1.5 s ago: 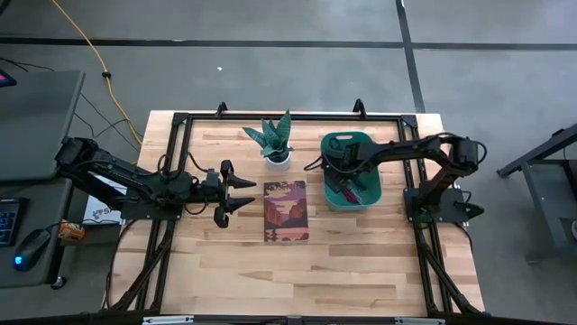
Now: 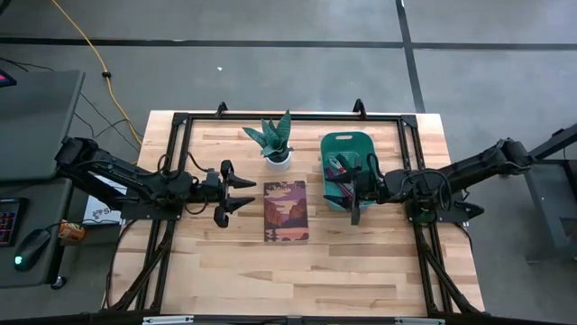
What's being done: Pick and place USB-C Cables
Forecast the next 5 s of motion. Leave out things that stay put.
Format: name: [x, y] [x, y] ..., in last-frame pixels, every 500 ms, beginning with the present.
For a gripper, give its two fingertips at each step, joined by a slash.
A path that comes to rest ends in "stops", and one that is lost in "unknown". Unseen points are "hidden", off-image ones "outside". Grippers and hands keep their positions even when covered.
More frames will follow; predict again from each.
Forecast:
robot's left gripper: [256, 185]/[255, 198] [256, 186]/[255, 199] [255, 186]/[254, 199] [223, 165]/[223, 166] [228, 180]/[228, 180] [228, 184]/[228, 184] stops
robot's right gripper: [324, 195]/[325, 180] [324, 194]/[326, 179] [324, 195]/[326, 179] [324, 196]/[326, 181] [325, 197]/[327, 182] [325, 198]/[326, 183] [329, 196]/[330, 182] [357, 176]/[358, 176] [365, 171]/[365, 171] [359, 178]/[359, 178] [358, 179]/[358, 179]

